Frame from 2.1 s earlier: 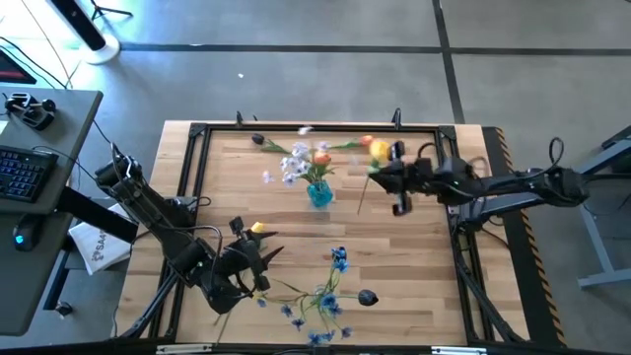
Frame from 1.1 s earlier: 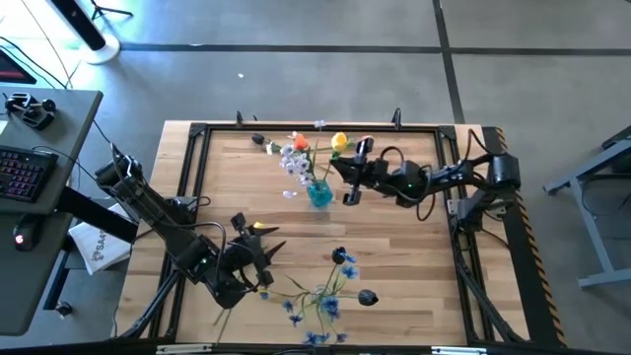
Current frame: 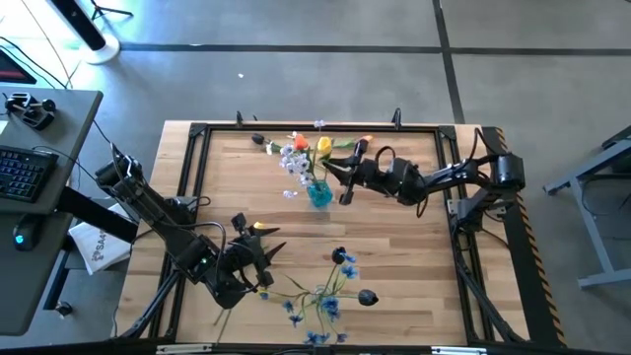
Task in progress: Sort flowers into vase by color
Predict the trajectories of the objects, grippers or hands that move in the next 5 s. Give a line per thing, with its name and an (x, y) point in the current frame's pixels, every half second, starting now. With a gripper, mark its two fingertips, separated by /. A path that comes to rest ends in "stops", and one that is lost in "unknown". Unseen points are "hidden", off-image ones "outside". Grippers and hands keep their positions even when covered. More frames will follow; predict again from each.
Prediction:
robot's left gripper: (280, 229)/(286, 241) (280, 229)/(286, 241) (280, 229)/(286, 241) (266, 245)/(270, 256) (246, 263)/(252, 272) (248, 272)/(253, 278) (245, 276)/(248, 281) (244, 275)/(248, 280) (247, 273)/(247, 274) (241, 271)/(245, 274) (240, 267)/(242, 269)
robot's right gripper: (324, 164)/(325, 160) (328, 179)/(332, 164) (349, 182)/(354, 166) (362, 199)/(368, 188) (363, 202)/(368, 192) stops

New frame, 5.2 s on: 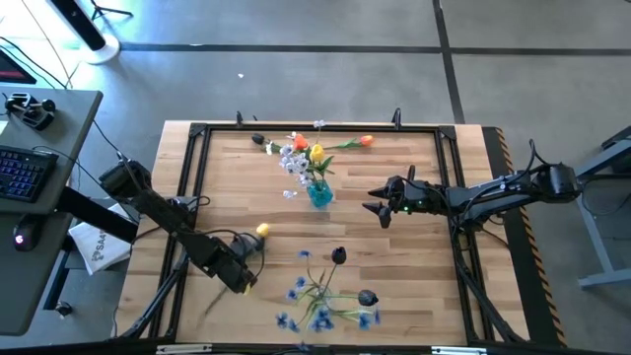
black tulip: (240, 274) (250, 257) (274, 232) (281, 221) (292, 214) (305, 217) (308, 215) (311, 213) (314, 213) (317, 214) (320, 215)
robot's left gripper: (242, 269)/(242, 269) (262, 258)/(262, 258) (290, 235)/(290, 235) (296, 224)/(296, 224) (305, 220)/(305, 220) (317, 219)/(317, 219) (318, 221)/(318, 221) (319, 220)/(319, 220) (322, 210)/(322, 213) stops
robot's right gripper: (363, 205)/(368, 194) (360, 213)/(363, 200) (359, 225)/(357, 208) (348, 224)/(346, 204) (329, 239)/(324, 219) (323, 242)/(317, 223) (322, 235)/(318, 218) (323, 229)/(321, 219) (321, 225)/(319, 214) (318, 225)/(316, 214) (312, 219)/(312, 217)

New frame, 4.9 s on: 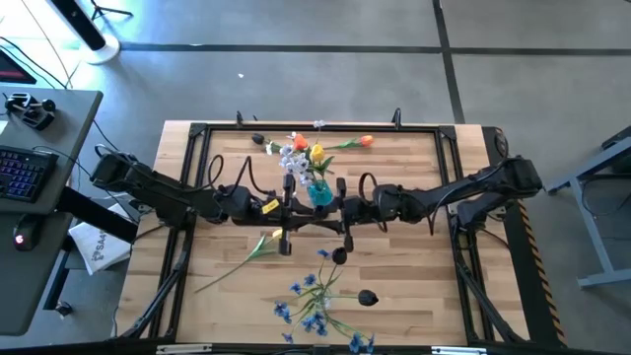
black tulip: (319, 215) (322, 213) (379, 246) (354, 278) (342, 276) (339, 273) (337, 268) (335, 264) (335, 269) stops
robot's left gripper: (325, 215)/(325, 215) (322, 212)/(322, 220) (293, 205)/(295, 217) (292, 211)/(294, 222) (292, 210)/(294, 222) (292, 210)/(294, 222) (292, 210)/(294, 222) (292, 210)/(294, 222) (292, 210)/(294, 222) (283, 224)/(285, 235) (248, 257)/(252, 265)
robot's right gripper: (312, 222)/(311, 215) (318, 220)/(318, 220) (363, 250)/(363, 250) (353, 274)/(353, 274) (333, 274)/(333, 274) (327, 272)/(325, 268) (337, 278)/(327, 258) (344, 278)/(333, 258) (346, 272)/(337, 252) (356, 242)/(355, 223) (355, 239)/(356, 221)

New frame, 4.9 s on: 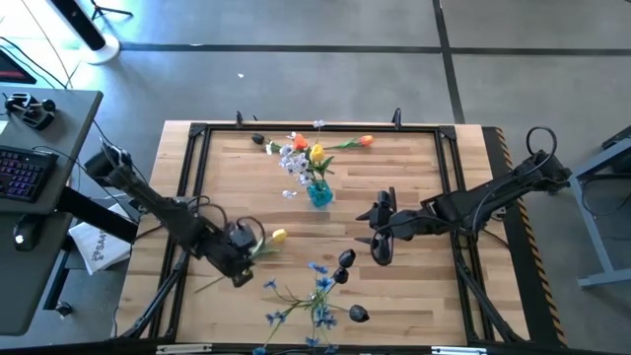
yellow tulip: (246, 259) (246, 259) (278, 245) (310, 230) (328, 216) (331, 216) (342, 199) (342, 180) (337, 168) stops
robot's left gripper: (251, 254)/(255, 263) (250, 253)/(252, 259) (265, 244)/(265, 245) (311, 234)/(311, 234) (319, 213)/(319, 213) (320, 213)/(320, 213) (300, 202)/(303, 209) (294, 211)/(297, 218) stops
robot's right gripper: (356, 238)/(357, 220) (356, 244)/(357, 225) (353, 249)/(351, 229) (353, 237)/(353, 219) (329, 224)/(330, 203) (318, 220)/(318, 217) (329, 205)/(329, 205) (333, 173)/(333, 173) (330, 171)/(330, 171) (332, 169)/(332, 169) (331, 174)/(331, 174)

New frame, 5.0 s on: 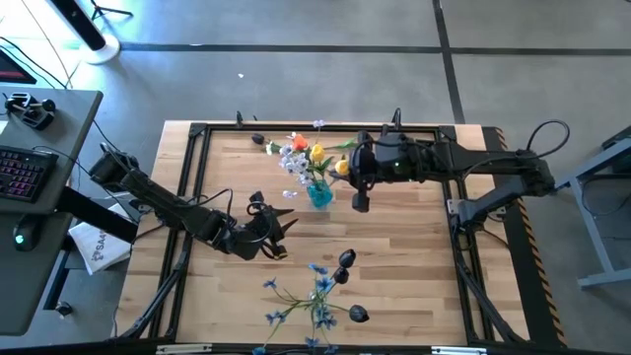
yellow tulip: (337, 171) (325, 170) (319, 174) (317, 183) stops
robot's left gripper: (294, 211)/(297, 218) (294, 211)/(298, 219) (294, 211)/(297, 219) (293, 211)/(296, 218) (262, 203)/(266, 208) (259, 199)/(264, 203) (254, 185)/(259, 189) (237, 168)/(246, 171) (248, 144)/(258, 143) (254, 145)/(263, 143) (258, 142)/(267, 139)
robot's right gripper: (331, 174)/(331, 174) (322, 178)/(323, 165) (324, 167)/(328, 147) (345, 172)/(349, 152) (352, 177)/(358, 162) (372, 159)/(382, 153) (366, 172)/(376, 165) (360, 193)/(369, 183) stops

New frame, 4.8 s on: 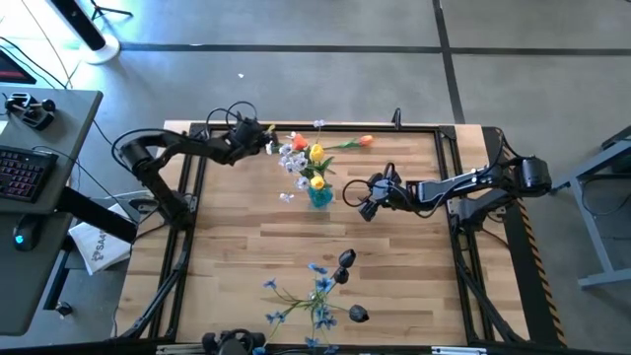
yellow tulip: (317, 183) (317, 183) (317, 184) (317, 184) (317, 184) (319, 184) (326, 184) (334, 184) (338, 184) stops
black tulip: (287, 151) (287, 151) (287, 151) (287, 151) (287, 151) (286, 151) (282, 154) (278, 156) (267, 164) (250, 178) (250, 182)
robot's left gripper: (260, 143)/(269, 141) (258, 147)/(267, 145) (239, 155)/(250, 155) (273, 153)/(283, 152) (273, 161)/(283, 163) (254, 154)/(265, 156) (277, 153)/(287, 158) (284, 155)/(292, 163) (283, 162)/(286, 165) (255, 174)/(255, 174) (256, 193)/(256, 193)

